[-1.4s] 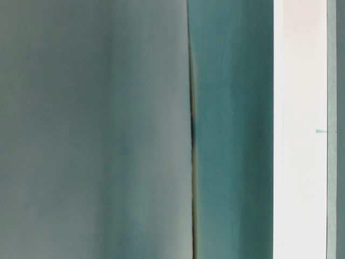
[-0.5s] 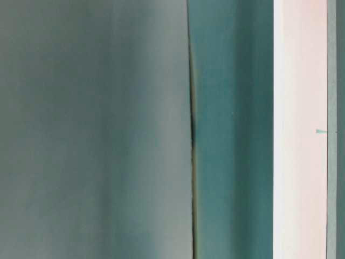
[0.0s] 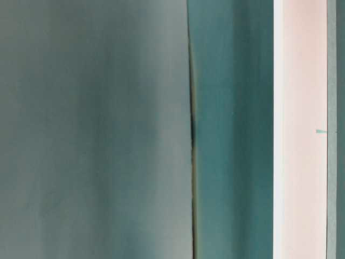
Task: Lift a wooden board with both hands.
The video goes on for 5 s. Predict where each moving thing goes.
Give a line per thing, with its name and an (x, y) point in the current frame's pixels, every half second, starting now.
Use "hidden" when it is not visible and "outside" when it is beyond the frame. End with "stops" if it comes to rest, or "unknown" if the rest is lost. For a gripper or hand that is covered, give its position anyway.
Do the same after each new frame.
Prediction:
wooden board: (300, 131) (300, 131) (300, 131) (300, 131) (300, 131) (300, 131) (300, 131) (300, 131) (301, 129) (268, 131) (204, 131)

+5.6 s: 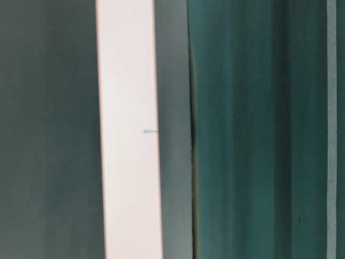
wooden board: (129, 131) (87, 129) (21, 127) hidden hidden hidden hidden (27, 129) (103, 130) (178, 131) (238, 131)

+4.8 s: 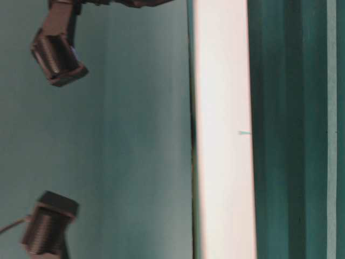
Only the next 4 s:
wooden board: (225, 132) (259, 131) (287, 131) (297, 132) (299, 132) (300, 131) stops

